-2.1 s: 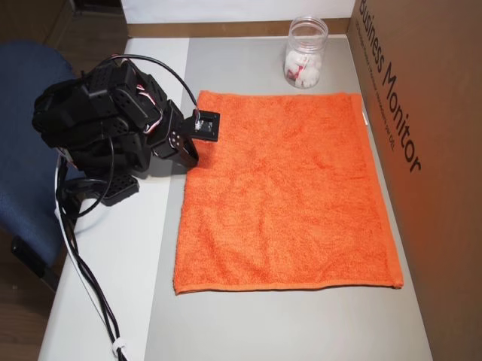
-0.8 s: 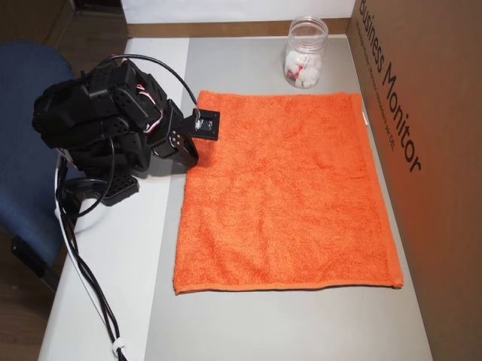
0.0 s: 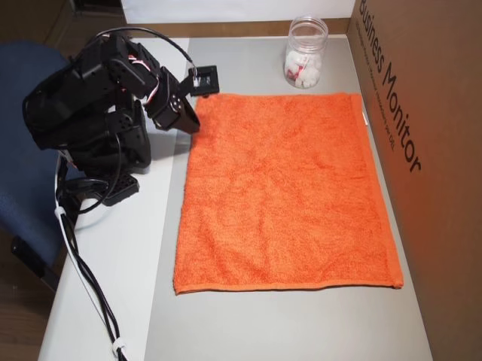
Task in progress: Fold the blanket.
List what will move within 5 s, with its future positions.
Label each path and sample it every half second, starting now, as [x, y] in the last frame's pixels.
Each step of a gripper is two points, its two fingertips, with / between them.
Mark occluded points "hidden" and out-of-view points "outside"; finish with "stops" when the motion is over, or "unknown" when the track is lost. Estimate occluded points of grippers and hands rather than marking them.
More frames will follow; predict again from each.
black gripper: [199, 128]/[197, 132] [194, 96]/[190, 100] [195, 93]/[187, 94] [196, 89]/[183, 89] [198, 88]/[181, 86] [203, 95]/[181, 91] [213, 91]/[187, 87] [215, 105]/[189, 100] [217, 109]/[192, 103] [224, 107]/[199, 101] [217, 106]/[209, 105]

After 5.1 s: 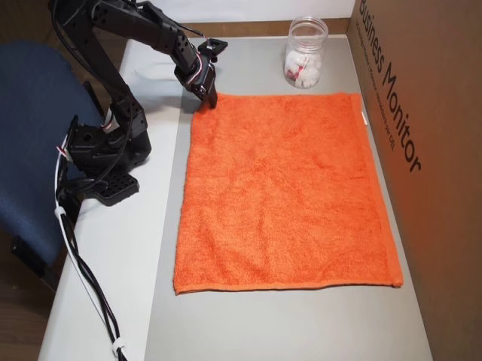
orange towel: [283, 196] [278, 195] [276, 194] [273, 182] [272, 170] [275, 163] [281, 167] [289, 176] [294, 186] [300, 196] [304, 206]
black gripper: [215, 106]/[211, 107] [209, 108]/[206, 109] [206, 102]/[204, 105] [213, 75]/[211, 78] [222, 47]/[220, 51] [245, 31]/[243, 34] [275, 37]/[273, 40] [304, 58]/[302, 63] [321, 93]/[318, 99] [337, 128]/[334, 135] [352, 160]/[348, 169]

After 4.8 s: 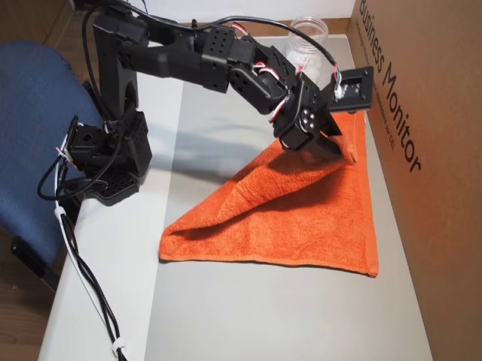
orange towel: [303, 202] [307, 211] [309, 218] [310, 222] stops
black gripper: [347, 149]/[343, 156] [360, 177]/[355, 188] [363, 208]/[357, 219] [358, 241]/[352, 250] [357, 262]/[350, 274] [362, 266]/[352, 284] [374, 269]/[361, 306] [377, 261]/[376, 296] [345, 261]/[343, 291] [288, 259]/[274, 288] [252, 253]/[233, 276]

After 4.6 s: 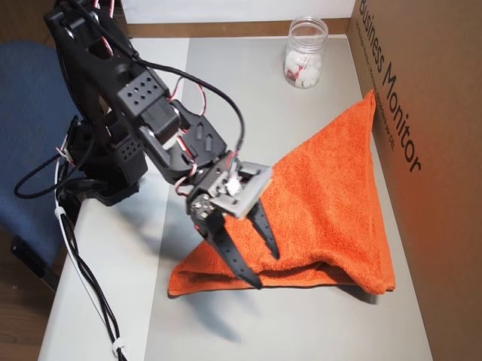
orange towel: [311, 222] [311, 222] [311, 222] [311, 222] [311, 222] [311, 222] [303, 227] [295, 232] [287, 238] [282, 235] [292, 223]
black gripper: [277, 258]/[261, 287] [245, 252]/[227, 273] [214, 247]/[193, 259] [191, 243]/[168, 249] [203, 246]/[182, 256] [209, 262]/[185, 271] [198, 269]/[176, 275] [187, 276]/[168, 279] [175, 282]/[160, 283] [182, 259]/[167, 260] [223, 186]/[209, 196]

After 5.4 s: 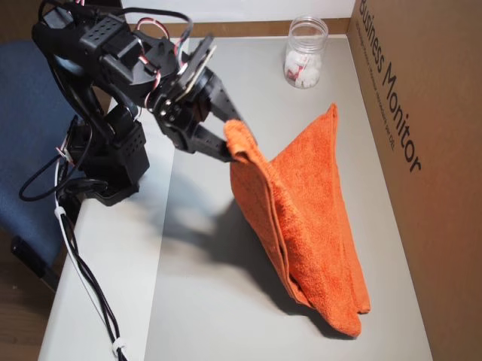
orange towel: [300, 217] [306, 211] [312, 193] [317, 183] [320, 178] [322, 176] [324, 174] stops
black gripper: [255, 147]/[246, 162] [304, 106]/[302, 121] [339, 77]/[340, 89] [339, 74]/[340, 82] [336, 75]/[337, 81] [330, 78]/[331, 85] [325, 81]/[325, 88] [322, 79]/[324, 89] [320, 74]/[323, 85] [313, 69]/[317, 78] [296, 59]/[300, 67]

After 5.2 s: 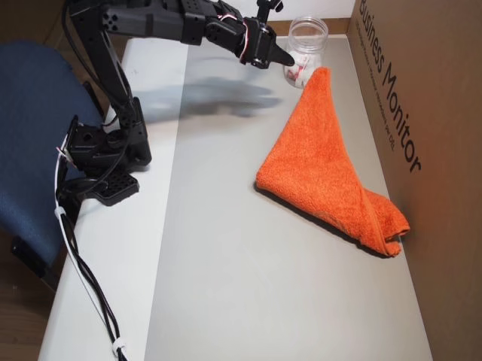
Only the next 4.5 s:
black gripper: [289, 55]/[294, 63] [282, 54]/[288, 71] [263, 79]/[264, 90] [241, 102]/[239, 109] [214, 120]/[212, 126] [206, 137]/[203, 143] [202, 156]/[200, 161] [199, 165]/[197, 169] stops

